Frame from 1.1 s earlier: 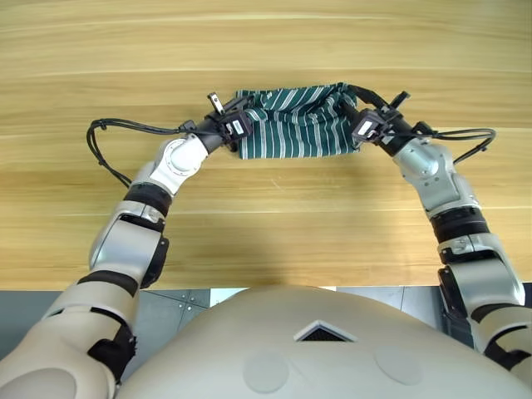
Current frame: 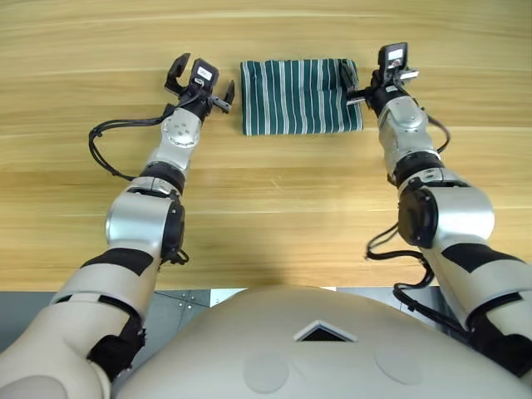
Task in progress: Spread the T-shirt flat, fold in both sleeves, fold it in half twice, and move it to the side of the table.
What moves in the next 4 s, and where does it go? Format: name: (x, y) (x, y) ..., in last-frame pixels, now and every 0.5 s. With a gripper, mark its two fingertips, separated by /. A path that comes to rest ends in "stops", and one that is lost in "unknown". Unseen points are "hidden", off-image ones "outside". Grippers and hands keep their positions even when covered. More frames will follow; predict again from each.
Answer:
green striped T-shirt: (301, 97) (301, 97) (301, 97) (326, 90) (421, 119) (526, 165) stops
left gripper: (188, 53)/(233, 81) (142, 78)/(189, 87) (125, 87)/(174, 89) (126, 87)/(175, 88) (116, 97)/(163, 92) (108, 101)/(155, 90) (150, 71)/(206, 69) (179, 78)/(234, 75) (167, 97)/(219, 90)
right gripper: (343, 62)/(385, 50) (272, 90)/(312, 52) (260, 86)/(301, 45) (307, 77)/(349, 52) (405, 114)/(440, 99) (504, 163)/(530, 151) outside (295, 94)/(350, 77) (309, 98)/(368, 85)

